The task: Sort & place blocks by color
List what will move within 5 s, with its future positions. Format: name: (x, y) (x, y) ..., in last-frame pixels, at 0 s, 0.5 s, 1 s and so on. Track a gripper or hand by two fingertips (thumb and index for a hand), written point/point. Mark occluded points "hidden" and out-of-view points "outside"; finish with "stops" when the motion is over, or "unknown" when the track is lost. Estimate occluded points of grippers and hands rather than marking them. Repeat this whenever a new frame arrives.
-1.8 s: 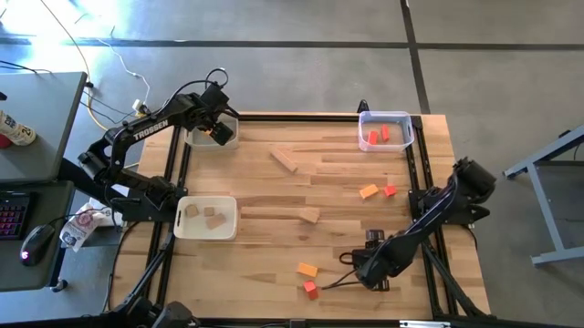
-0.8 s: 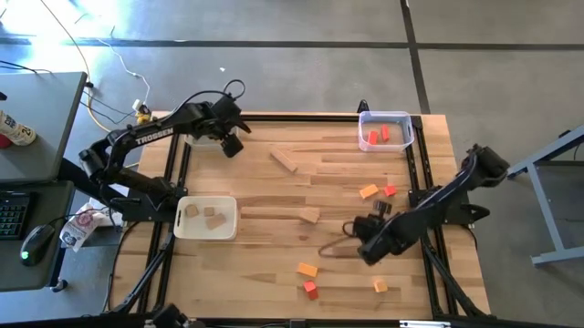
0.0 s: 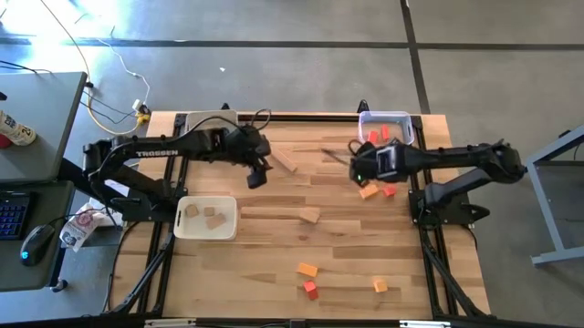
robot's left gripper: (269, 154)/(272, 167) (277, 173)/(277, 187) (281, 192)/(280, 207) (292, 209)/(289, 224) (292, 222)/(289, 238) (301, 215)/(297, 229) (307, 209)/(302, 222) (308, 207)/(303, 219) (310, 210)/(304, 223) (308, 211)/(306, 216) (297, 206)/(295, 211)
robot's right gripper: (368, 159)/(373, 155) (379, 134)/(385, 132) (380, 136)/(385, 134) (375, 138)/(382, 134) (370, 131)/(380, 127) (352, 134)/(361, 128) (342, 134)/(351, 127) (342, 134)/(351, 127) (342, 134)/(351, 127) (338, 144)/(346, 136) (333, 158)/(342, 150)

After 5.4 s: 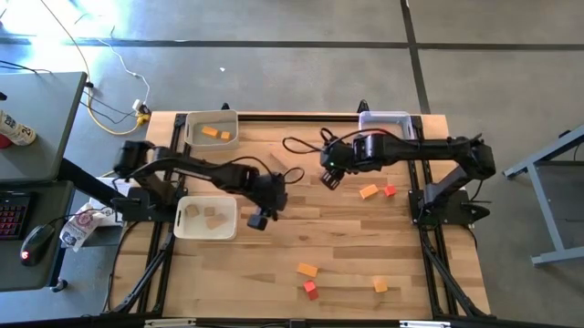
robot's left gripper: (281, 207)/(278, 212) (254, 209)/(252, 215) (222, 213)/(222, 220) (207, 213)/(207, 219) (201, 209)/(201, 216) (199, 210)/(200, 219) (196, 211)/(198, 224) (207, 214)/(209, 227) (215, 212)/(217, 226) (221, 201)/(223, 214) (237, 182)/(240, 195)
robot's right gripper: (331, 167)/(338, 158) (320, 189)/(327, 179) (314, 215)/(318, 204) (311, 235)/(314, 222) (304, 258)/(306, 245) (307, 268)/(307, 255) (307, 273)/(308, 261) (308, 276)/(309, 264) (310, 279)/(312, 266) (314, 271)/(315, 265) (316, 253)/(317, 247)

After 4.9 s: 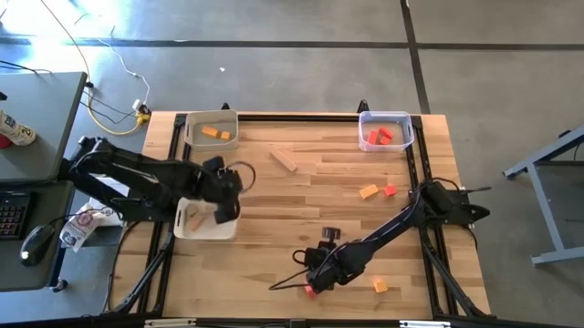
orange rectangular block: hidden hidden (294, 201) (284, 189) (284, 184) hidden hidden hidden (225, 117) (219, 117) hidden
robot's left gripper: (233, 184)/(236, 197) (254, 171)/(257, 183) (266, 170)/(268, 181) (275, 178)/(278, 187) (281, 179)/(283, 188) (283, 183)/(283, 185) (268, 164)/(269, 166) (243, 135)/(244, 137) (219, 121)/(221, 122) (216, 122)/(218, 123) (219, 129)/(220, 130)
robot's right gripper: (318, 257)/(319, 251) (310, 229)/(312, 223) (295, 204)/(297, 199) (287, 190)/(288, 184) (286, 187)/(288, 181) (286, 186)/(288, 180) (286, 189)/(289, 178) (287, 187)/(292, 176) (296, 200)/(300, 189) (325, 207)/(330, 196) (349, 197)/(353, 186)

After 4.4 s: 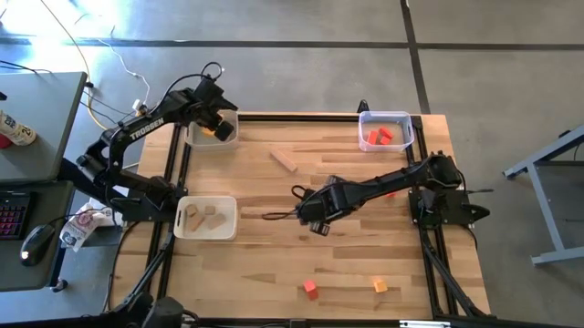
orange rectangular block: (219, 117) hidden hidden hidden (214, 142) (214, 142) (214, 142) (214, 142) hidden hidden hidden
robot's left gripper: (215, 121)/(217, 122) (218, 128)/(220, 129) (218, 131)/(221, 133) (217, 129)/(221, 134) (214, 127)/(221, 135) (216, 128)/(223, 136) (217, 121)/(225, 129) (229, 129)/(235, 138) (233, 137)/(238, 147) (237, 145)/(241, 155) (240, 151)/(243, 162)
robot's right gripper: (320, 209)/(324, 198) (344, 198)/(348, 187) (356, 196)/(358, 185) (373, 198)/(373, 187) (389, 193)/(391, 182) (386, 193)/(394, 185) (386, 192)/(395, 186) (388, 192)/(398, 188) (387, 192)/(392, 190) (379, 167)/(384, 165) (382, 131)/(387, 130)

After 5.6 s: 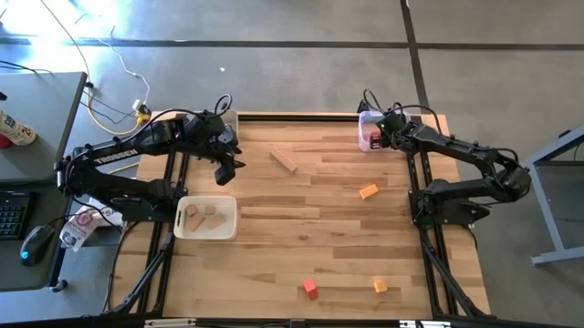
operator's hand: outside outside outside (226, 326)/(235, 313) (238, 324)/(249, 311) (241, 322)/(251, 311) (242, 318)/(254, 305) (243, 314)/(256, 300) (238, 313)/(250, 300) (230, 318)/(240, 305) (222, 323)/(228, 313)
robot's left gripper: (242, 153)/(244, 165) (258, 147)/(259, 160) (269, 137)/(269, 150) (282, 136)/(280, 147) (285, 149)/(280, 159) (285, 157)/(280, 166) (288, 156)/(283, 165) (292, 149)/(288, 158) (287, 149)/(284, 158) (285, 153)/(283, 160) (282, 155)/(281, 160)
robot's right gripper: (387, 138)/(395, 137) (385, 136)/(395, 136) (362, 138)/(372, 136) (351, 148)/(360, 145) (348, 153)/(357, 149) (347, 155)/(356, 151) (346, 155)/(355, 151) (346, 155)/(355, 151) (346, 155)/(355, 150) (346, 155)/(355, 150) (344, 160)/(352, 155)

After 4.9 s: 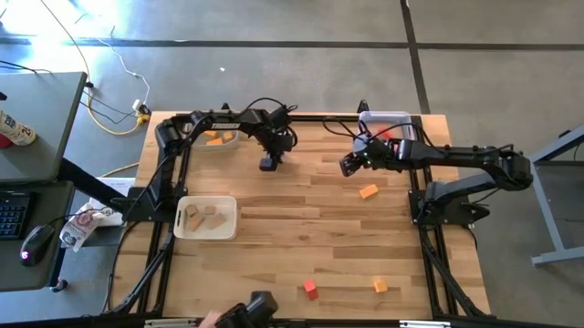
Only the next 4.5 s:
long wooden block: (286, 158) (278, 155) (256, 167) (231, 185) (226, 193) (222, 201) (217, 209) stops
robot's left gripper: (282, 157)/(281, 162) (275, 154)/(274, 159) (253, 164)/(251, 169) (228, 183)/(227, 189) (218, 198)/(218, 204) (210, 209)/(210, 215) stops
robot's right gripper: (345, 157)/(354, 153) (343, 171)/(351, 165) (349, 177)/(357, 170) (354, 180)/(361, 173) (359, 181)/(365, 173) (359, 179)/(366, 171) (358, 183)/(364, 175) (345, 187)/(350, 179) (344, 182)/(349, 172) (358, 189)/(359, 178)

